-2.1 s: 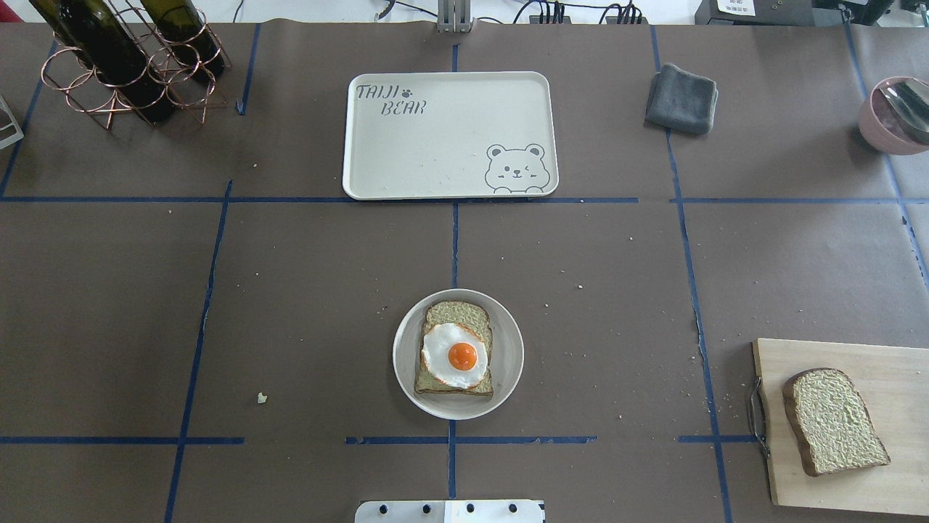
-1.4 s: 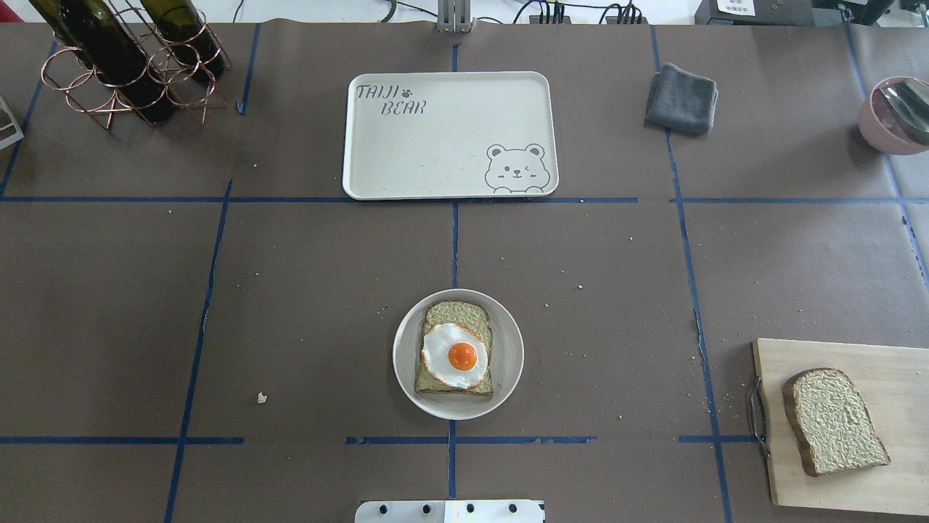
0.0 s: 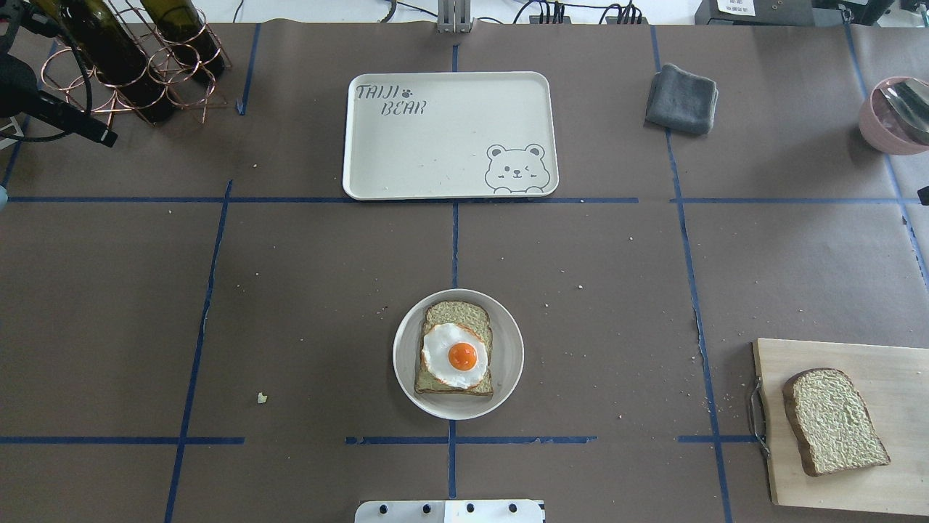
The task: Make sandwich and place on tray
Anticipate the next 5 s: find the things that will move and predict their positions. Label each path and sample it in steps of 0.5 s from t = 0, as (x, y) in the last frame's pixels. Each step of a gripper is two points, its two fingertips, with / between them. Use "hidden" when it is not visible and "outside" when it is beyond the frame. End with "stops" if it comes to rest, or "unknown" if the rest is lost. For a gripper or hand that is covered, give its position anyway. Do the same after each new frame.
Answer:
slice of bread: (835, 423) (835, 423) (835, 423) (835, 423) (835, 423) (835, 423) (835, 423) (835, 423) (839, 420) (834, 394) (828, 367)
robot's left gripper: (66, 119)/(113, 141) (145, 153)/(196, 160) (217, 185)/(268, 187) (255, 200)/(307, 200) stops
robot's right gripper: (919, 201)/outside (907, 243)/outside (878, 305)/(928, 307) (857, 366)/(906, 363) (848, 405)/(897, 400) (841, 418)/(882, 413) (847, 420)/(881, 416) (851, 421)/(881, 417) (859, 419)/(863, 418) (853, 413)/(857, 413) (866, 377)/(868, 377)

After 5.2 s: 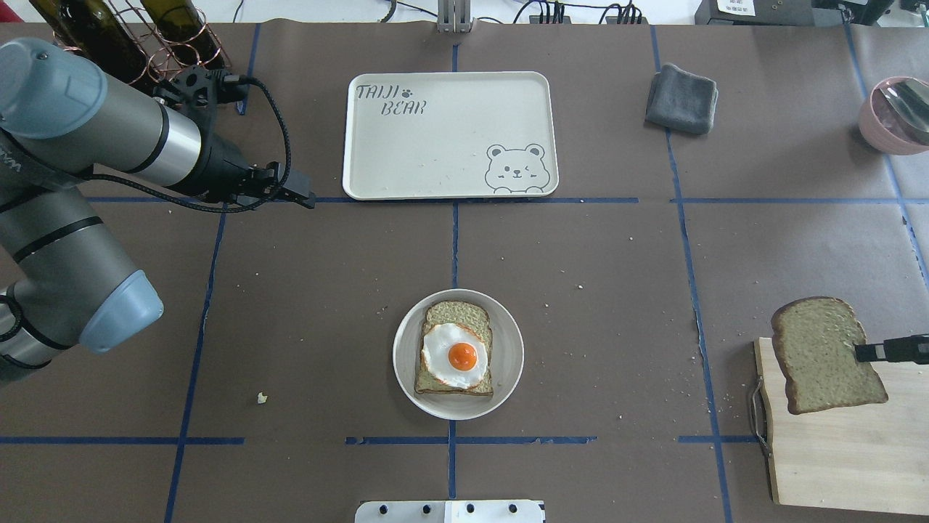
slice of bread: (826, 356) (694, 265) (541, 270) (483, 315) (448, 341) stops
robot's left gripper: (259, 203)/(312, 202) (262, 203)/(314, 201) (262, 203)/(314, 202) (262, 204)/(313, 203) (262, 204)/(314, 203) (285, 226)/(336, 225) (333, 277)/(379, 277) (365, 314)/(395, 315) (382, 339)/(407, 340) (390, 347)/(410, 347) (393, 349)/(409, 349)
robot's right gripper: (855, 353)/(857, 353) (729, 264)/(731, 265) (564, 278)/(566, 279) (484, 334)/(487, 334) (476, 342)/(481, 343) (475, 312)/(511, 320) (526, 246)/(579, 263) (559, 222)/(612, 239) (598, 214)/(650, 230) (608, 215)/(660, 231) (610, 216)/(662, 232)

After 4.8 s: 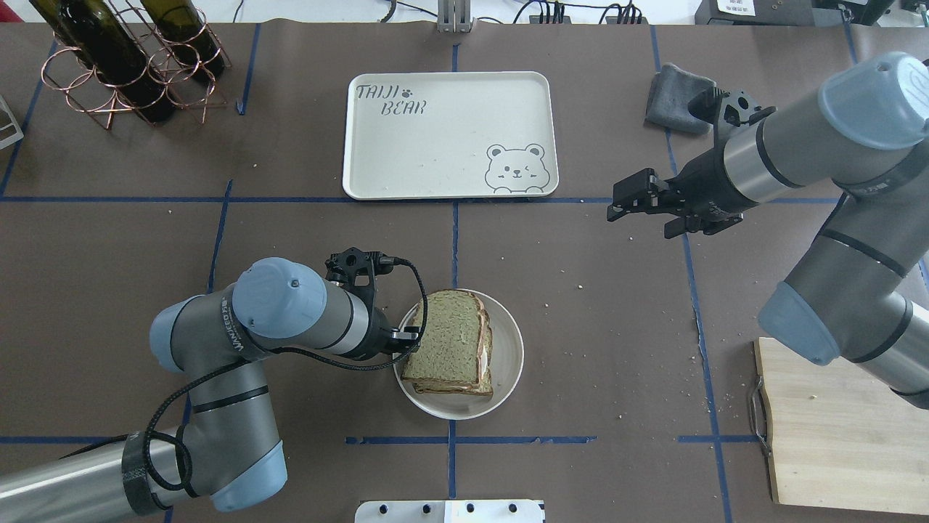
slice of bread: (446, 340) (446, 339) (462, 332) (463, 268) (464, 183) (456, 122) (444, 101) (440, 108) stops
round white plate: (459, 354) (460, 354) (469, 350) (471, 284) (473, 199) (464, 133) (451, 109) (449, 114) stops
slice of bread: (454, 349) (456, 348) (465, 344) (468, 282) (471, 198) (463, 135) (450, 114) (447, 118) stops
fried egg: (454, 354) (456, 354) (465, 350) (468, 286) (472, 199) (465, 136) (453, 115) (450, 120) stops
robot's left gripper: (392, 348)/(410, 348) (397, 349)/(409, 349) (410, 343)/(412, 343) (410, 294)/(413, 294) (421, 217)/(423, 216) (416, 153)/(418, 151) (409, 143)/(411, 141) (404, 151)/(415, 140) (338, 173)/(379, 148) (242, 147)/(295, 144) (119, 113)/(179, 127)
robot's right gripper: (610, 216)/(662, 232) (611, 215)/(663, 231) (619, 209)/(671, 225) (683, 213)/(735, 221) (798, 200)/(854, 193) (913, 186)/outside outside outside outside outside outside

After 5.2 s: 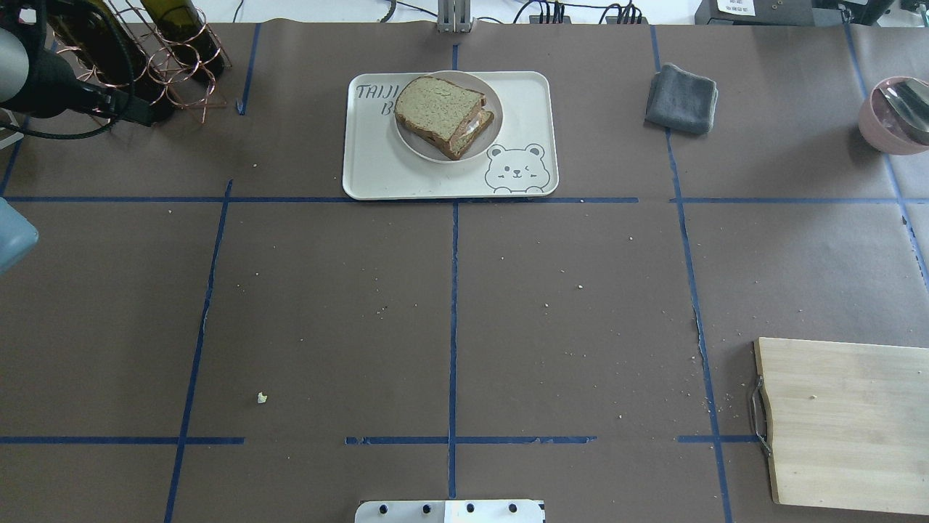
robot's left gripper: (89, 106)/(150, 120) (74, 117)/(133, 129) (1, 141)/(62, 156) outside outside outside outside outside outside outside outside

